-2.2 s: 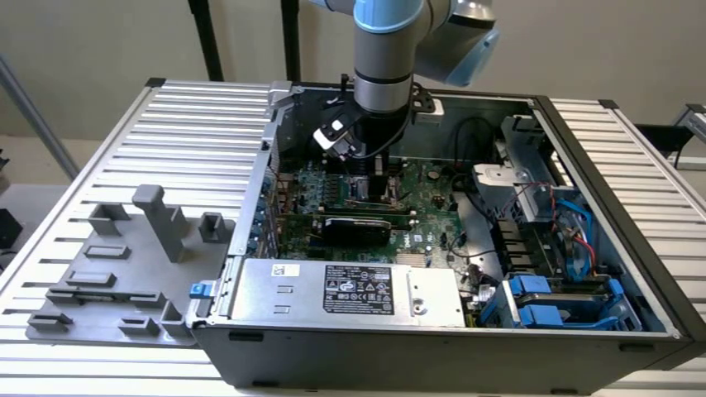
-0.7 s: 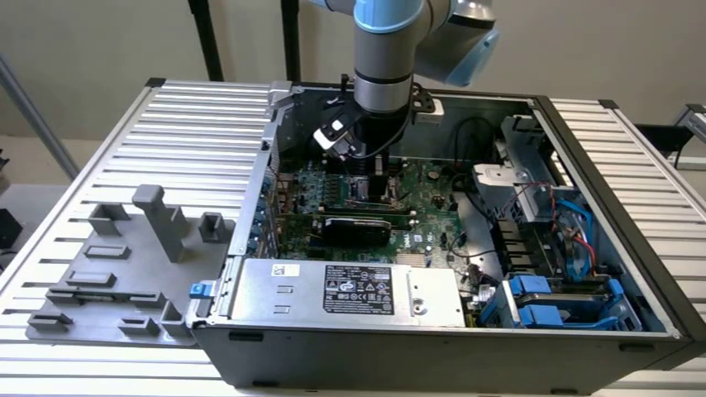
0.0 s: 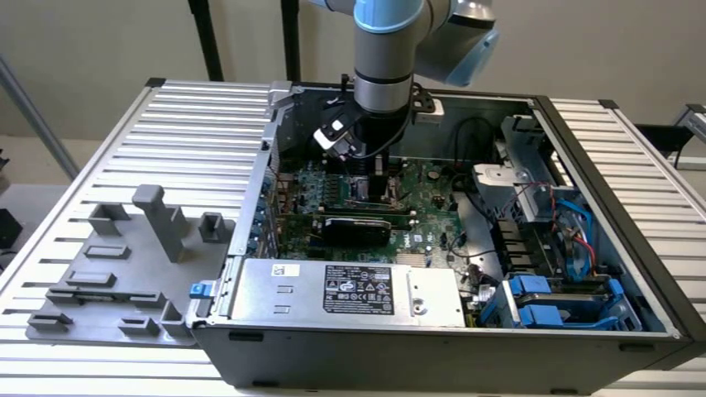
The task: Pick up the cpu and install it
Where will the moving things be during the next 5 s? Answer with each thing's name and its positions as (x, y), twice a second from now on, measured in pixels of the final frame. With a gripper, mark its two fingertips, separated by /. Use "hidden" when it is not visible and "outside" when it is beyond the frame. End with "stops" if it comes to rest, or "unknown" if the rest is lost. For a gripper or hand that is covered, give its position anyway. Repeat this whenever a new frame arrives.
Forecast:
gripper: (374, 203)/(373, 184) (375, 204)/(373, 182) (375, 203)/(373, 182) (375, 200)/(374, 178) (376, 195)/(375, 175) (376, 187)/(375, 176) (376, 178)/(376, 175) (378, 171)/(378, 170) stops

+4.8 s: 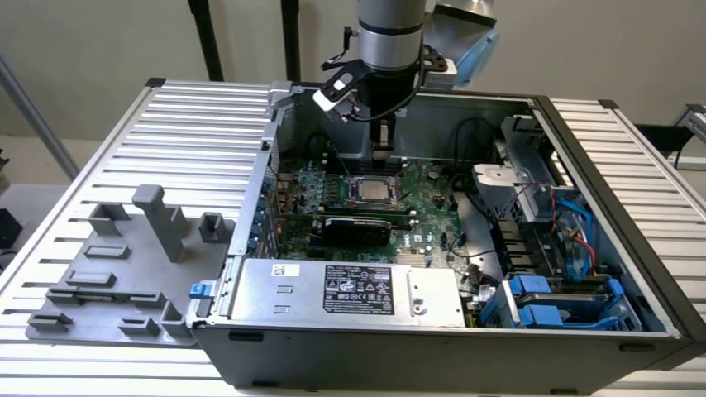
gripper: (378, 168)/(378, 167) (378, 167)/(378, 167) (378, 167)/(378, 166) (378, 167)/(378, 167) (382, 170)/(382, 169) (393, 168)/(392, 167) (406, 166)/(406, 165) (419, 166)/(419, 165) (432, 167)/(432, 166) (435, 171)/(435, 170) (434, 175)/(434, 174)

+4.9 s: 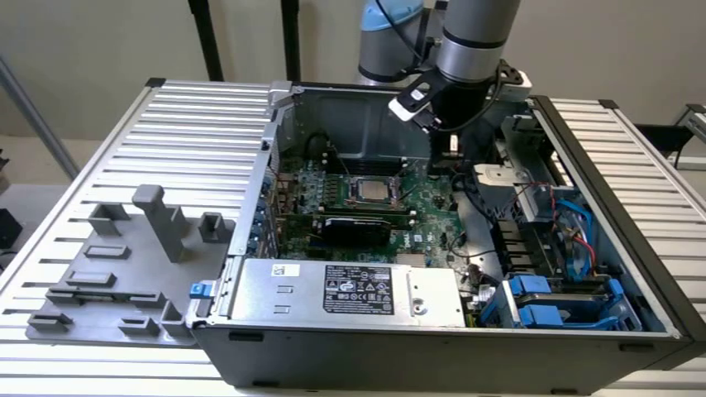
metal CPU socket load plate: (406, 181) (406, 181) (402, 181) (391, 182) (379, 183) (377, 187) stops
gripper: (435, 174)/(434, 173) (432, 175)/(431, 174) (422, 174)/(422, 173) (410, 172)/(410, 172) (395, 172)/(395, 171) (381, 173)/(381, 172) (366, 174)/(366, 173) (352, 175)/(352, 174) (351, 177)/(351, 176) (355, 181)/(355, 180) (356, 184)/(356, 183)

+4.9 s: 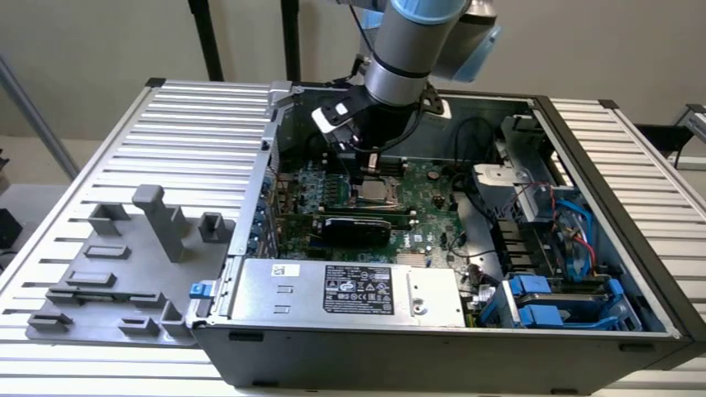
gripper: (356, 184)/(356, 183) (355, 185)/(355, 184) (354, 187)/(354, 186) (354, 190)/(354, 189) (353, 193)/(353, 192) (352, 194)/(352, 193) (352, 191)/(352, 190) (349, 188)/(349, 187) (340, 187)/(340, 186) stops

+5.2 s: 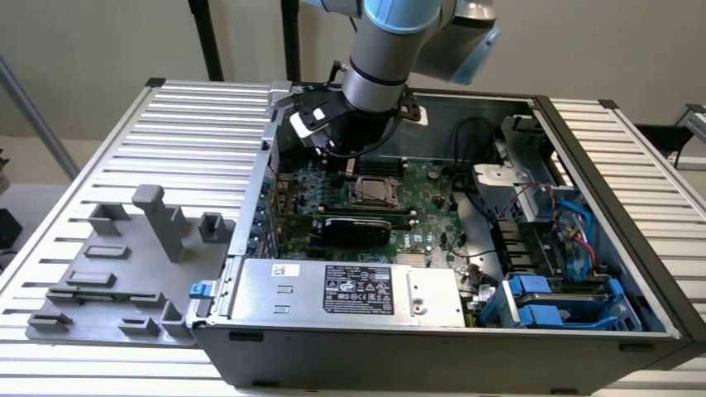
gripper: (336, 187)/(336, 186) (336, 187)/(336, 186) (335, 182)/(335, 181) (333, 178)/(333, 177) (331, 174)/(332, 173) (332, 173)/(332, 172) (332, 172)/(333, 171) (333, 172)/(333, 171) (333, 169)/(334, 168) (333, 165)/(333, 164) (333, 161)/(333, 160)

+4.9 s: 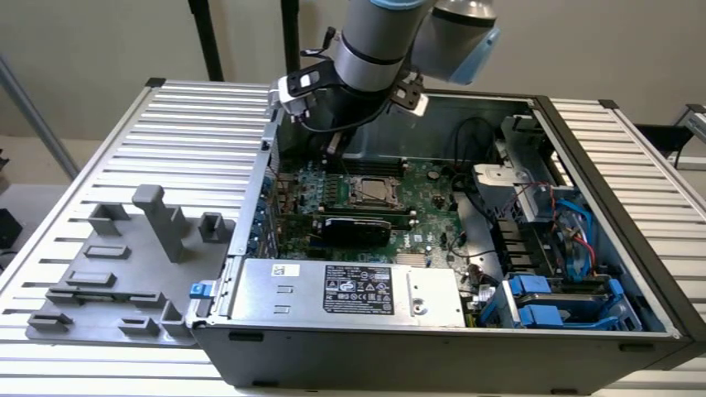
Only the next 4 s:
gripper: (333, 161)/(333, 160) (331, 157)/(331, 156) (325, 156)/(326, 155) (326, 156)/(327, 155) (328, 156)/(329, 155) (328, 156)/(328, 155) (326, 154)/(327, 153) stops

